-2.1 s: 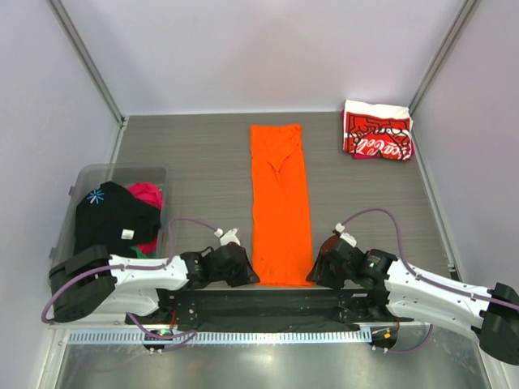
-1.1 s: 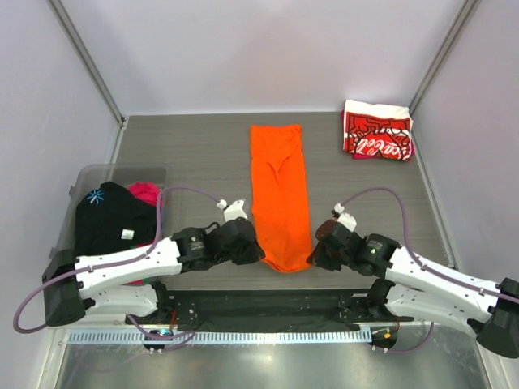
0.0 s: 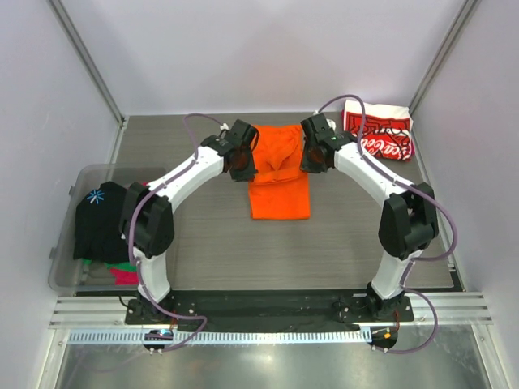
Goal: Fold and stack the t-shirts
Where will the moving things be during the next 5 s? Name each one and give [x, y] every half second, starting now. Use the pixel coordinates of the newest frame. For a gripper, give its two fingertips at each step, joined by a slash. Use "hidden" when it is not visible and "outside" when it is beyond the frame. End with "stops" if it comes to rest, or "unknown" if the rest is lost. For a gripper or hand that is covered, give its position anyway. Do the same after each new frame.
orange t-shirt: [279, 173] [279, 173] [279, 173] [279, 172] [278, 171] [278, 171] [278, 171] [278, 171] [279, 174] [282, 181] [282, 207]
robot's left gripper: [252, 179]/[252, 179] [254, 180]/[254, 180] [235, 163]/[247, 159] [232, 203]/[241, 200] [218, 224]/[228, 221] [231, 218]/[245, 213] [246, 216]/[258, 211] [254, 214]/[260, 212] [259, 213]/[259, 213] [260, 221]/[260, 221] [262, 248]/[263, 248]
robot's right gripper: [307, 170]/[307, 170] [306, 178]/[306, 178] [300, 152]/[320, 159] [273, 187]/[291, 190] [270, 152]/[286, 157] [295, 182]/[314, 187] [304, 211]/[319, 216] [305, 210]/[312, 212] [306, 211]/[310, 212] [312, 219]/[312, 219] [325, 234]/[326, 234]

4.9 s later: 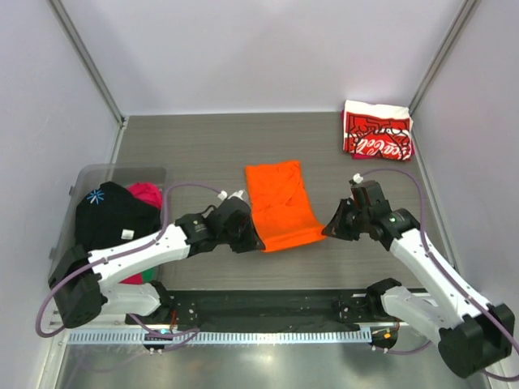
orange t-shirt: [281, 207] [283, 209] [282, 201] [282, 195] [279, 188] [279, 188] [280, 191] [284, 200] [285, 202] [283, 203] [275, 211]
robot's left gripper: [263, 246]/[263, 246] [259, 236]/[259, 236] [248, 196]/[248, 196] [248, 179]/[248, 179] [238, 172]/[246, 167] [230, 172]/[242, 166] [264, 189]/[275, 187] [257, 173]/[269, 172] [256, 200]/[268, 198] [257, 217]/[266, 215] [257, 225]/[269, 223]
robot's right gripper: [325, 232]/[325, 232] [329, 227]/[329, 227] [317, 185]/[318, 185] [310, 166]/[310, 166] [296, 153]/[311, 157] [292, 164]/[313, 171] [291, 202]/[308, 209] [287, 221]/[307, 228] [286, 172]/[306, 179] [303, 183]/[321, 190] [302, 176]/[323, 182]

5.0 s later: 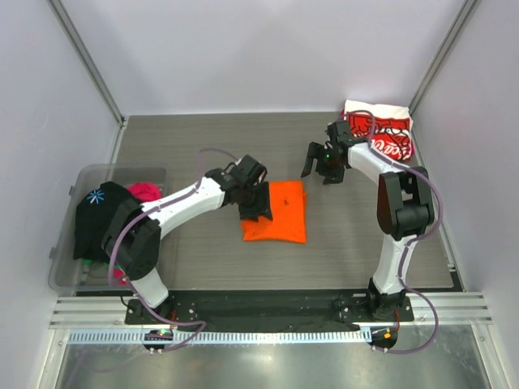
orange t-shirt: [275, 211] [275, 211] [273, 209] [272, 209] [273, 207] [287, 199] [326, 170] [366, 134] [369, 122] [384, 116] [389, 122]
robot's left gripper: [259, 219]/[271, 217] [248, 188]/[257, 186] [249, 188]/[258, 185] [233, 159]/[247, 156] [195, 209]/[210, 207] [181, 216]/[197, 214] [175, 220]/[194, 217] stops
robot's right gripper: [302, 176]/[323, 183] [305, 190]/[325, 197] [305, 203]/[324, 210] [294, 194]/[311, 202] [296, 194]/[297, 195] [311, 176]/[311, 176] [342, 143]/[343, 143] [376, 110]/[377, 110] [381, 94]/[381, 94] [397, 95]/[398, 95] [401, 96]/[420, 104]

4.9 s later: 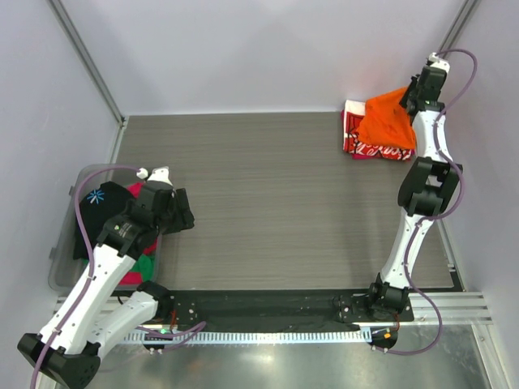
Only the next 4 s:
orange t-shirt: [388, 121] [392, 129] [392, 129] [393, 128] [394, 127] [393, 129] [392, 133] stops
robot's right gripper: [405, 98]/[410, 100] [406, 95]/[429, 109] [365, 105]/[389, 114] [357, 128]/[378, 129] [365, 134]/[368, 134] [370, 130]/[370, 130] [371, 139]/[371, 139] [354, 137]/[378, 138] [367, 135]/[397, 143]

